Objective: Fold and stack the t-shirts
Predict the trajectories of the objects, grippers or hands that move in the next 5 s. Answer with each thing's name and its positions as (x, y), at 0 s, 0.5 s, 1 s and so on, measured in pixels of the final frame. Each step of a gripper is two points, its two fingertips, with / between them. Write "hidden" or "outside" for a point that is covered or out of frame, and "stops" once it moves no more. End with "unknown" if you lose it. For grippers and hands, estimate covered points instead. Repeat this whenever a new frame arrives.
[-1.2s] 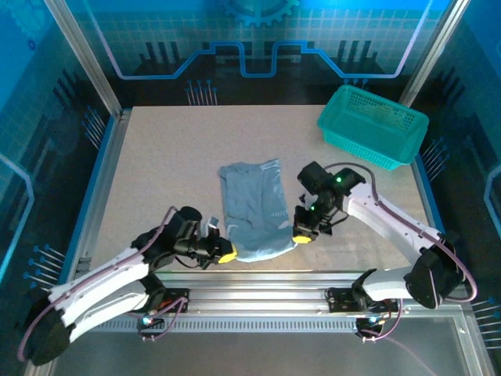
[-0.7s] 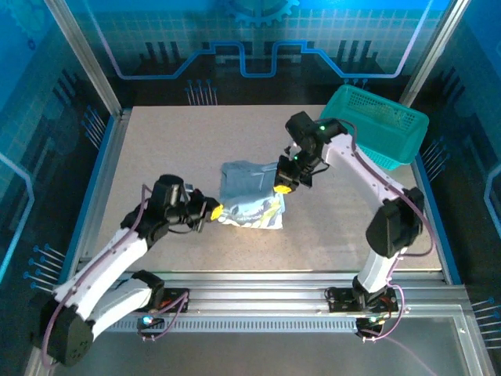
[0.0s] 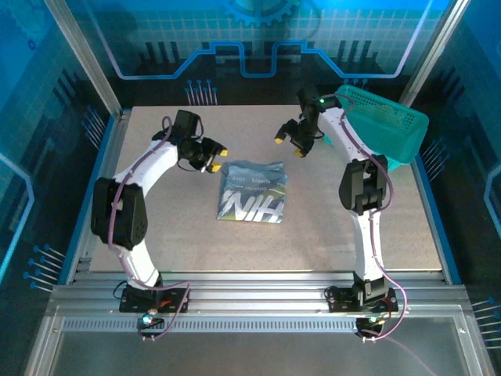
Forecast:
blue-gray printed t-shirt: (252, 192) (252, 192) (252, 192) (252, 192) (252, 191) (250, 185) (249, 184) (248, 182) (247, 181) (244, 177) (237, 166)
robot's left gripper: (220, 166)/(226, 156) (225, 172)/(233, 164) (226, 173)/(233, 166) (232, 169)/(232, 169) (229, 165)/(229, 165) (222, 162)/(222, 162) (211, 170)/(218, 163) (225, 190)/(230, 185) (215, 183)/(221, 176) (245, 217)/(250, 203) (253, 200)/(254, 194)
robot's right gripper: (278, 144)/(292, 154) (282, 176)/(294, 183) (281, 177)/(289, 182) (284, 177)/(285, 178) (282, 173)/(283, 173) (276, 159)/(277, 159) (280, 158)/(291, 164) (261, 179)/(267, 182) (256, 174)/(263, 177) (284, 155)/(293, 162) (288, 169)/(296, 176)

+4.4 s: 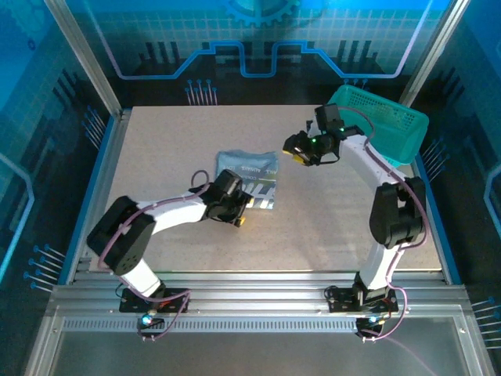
blue-gray printed t-shirt: (246, 179) (238, 168) (227, 155) (197, 137) (178, 127) stops
robot's left gripper: (243, 216)/(250, 202) (253, 202)/(254, 195) (224, 179)/(224, 176) (181, 162)/(181, 161) (178, 151)/(175, 143) (185, 127)/(184, 120) (194, 146)/(194, 139) (196, 144)/(196, 134) (176, 122)/(184, 96) (131, 196)/(155, 177) (148, 199)/(175, 192)
robot's right gripper: (284, 152)/(293, 158) (287, 169)/(296, 176) (290, 169)/(298, 176) (291, 172)/(300, 179) (289, 173)/(298, 180) (288, 174)/(297, 181) (290, 177)/(298, 184) (288, 174)/(297, 181) (302, 144)/(321, 158) (346, 170)/(376, 180) (344, 191)/(372, 194)

